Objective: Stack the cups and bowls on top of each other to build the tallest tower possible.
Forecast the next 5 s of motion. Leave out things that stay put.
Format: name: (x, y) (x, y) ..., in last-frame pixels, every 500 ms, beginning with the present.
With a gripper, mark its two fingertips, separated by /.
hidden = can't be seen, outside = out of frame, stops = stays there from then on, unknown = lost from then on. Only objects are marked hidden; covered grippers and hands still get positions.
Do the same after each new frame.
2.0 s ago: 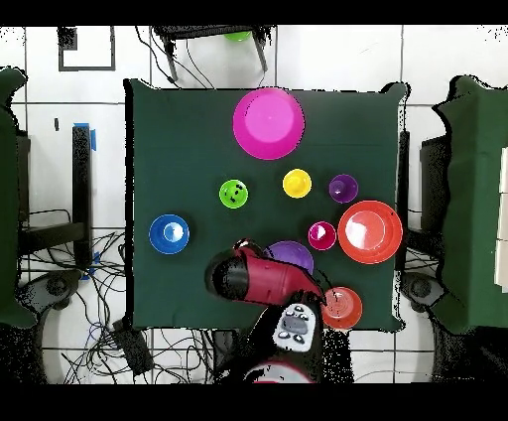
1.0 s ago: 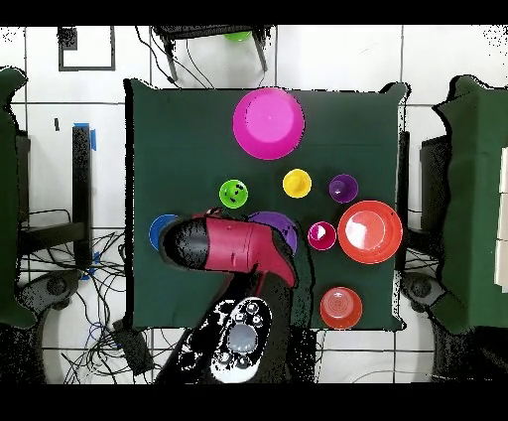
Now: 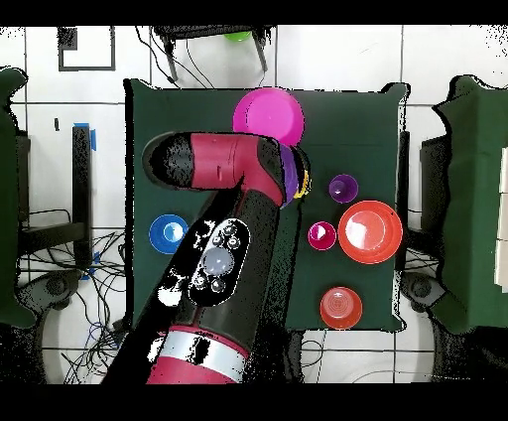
purple bowl: (261, 175) (265, 143) (260, 118) (261, 118) (269, 121) (273, 122) (270, 110) (262, 99) (261, 96) (262, 97) (264, 99)
gripper: (246, 152)/(246, 152) (243, 114)/(243, 114) (236, 98)/(236, 98) (238, 105)/(238, 105) (247, 106)/(247, 106) (251, 109)/(251, 109) (244, 101)/(244, 101) (234, 91)/(234, 91) stops

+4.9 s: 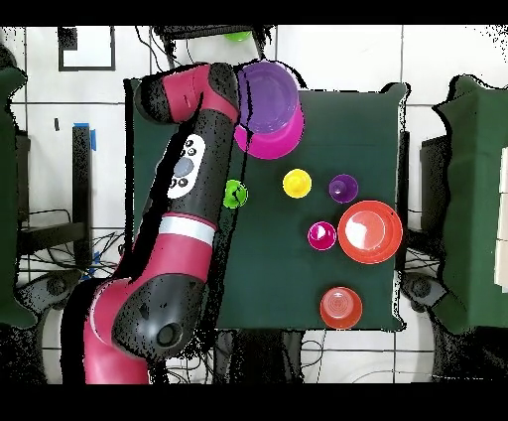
purple bowl: (264, 98) (265, 102) (267, 105) (267, 105) (267, 106) (267, 107) stops
gripper: (237, 92)/(237, 92) (238, 97)/(238, 97) (239, 100)/(239, 100) (240, 100)/(240, 100) (240, 101)/(240, 101) (240, 102)/(240, 102) (238, 101)/(243, 104) (235, 101)/(247, 107) (235, 100)/(248, 107) (240, 100)/(252, 107) (239, 100)/(252, 108)

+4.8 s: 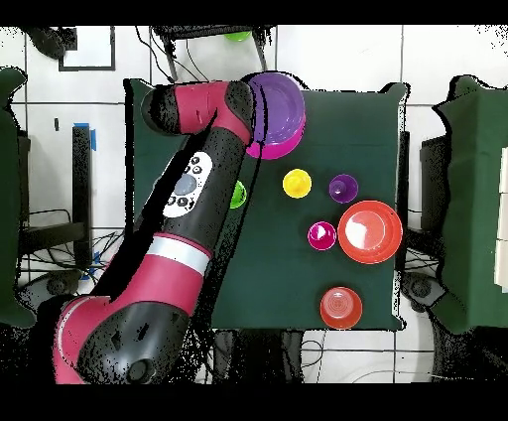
gripper: (240, 100)/(253, 108) (239, 102)/(252, 111) (237, 108)/(250, 117) (233, 109)/(246, 118) (227, 110)/(240, 119) (228, 110)/(240, 120) (230, 119)/(243, 130) (234, 120)/(247, 132) (244, 118)/(257, 131) (258, 132)/(270, 145) (266, 142)/(277, 155)

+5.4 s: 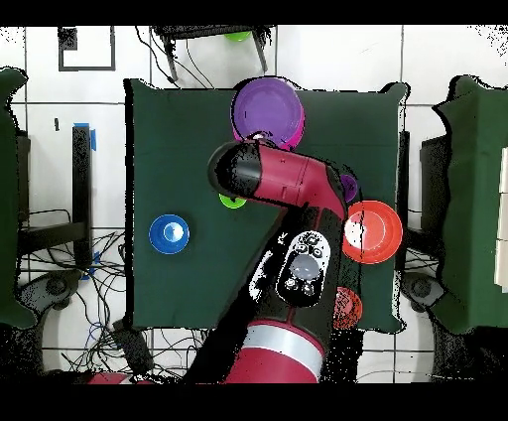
gripper: (274, 143)/(286, 156) (282, 143)/(294, 155) (289, 145)/(300, 157) (299, 149)/(310, 161) (309, 157)/(320, 169) (307, 173)/(319, 184) (303, 177)/(314, 187) (300, 181)/(312, 191) (293, 177)/(305, 187) (265, 171)/(279, 180) (239, 177)/(253, 186)

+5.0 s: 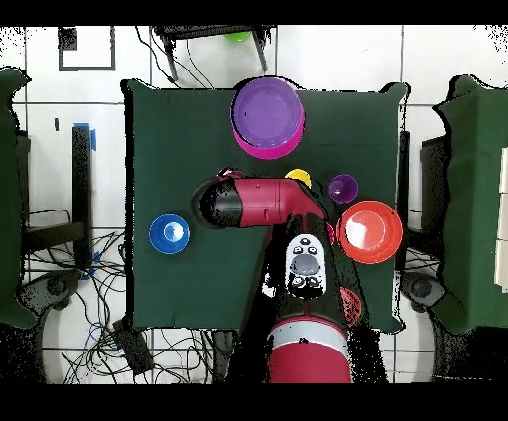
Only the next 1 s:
gripper: (244, 175)/(258, 184) (238, 184)/(251, 192) (241, 191)/(254, 200)

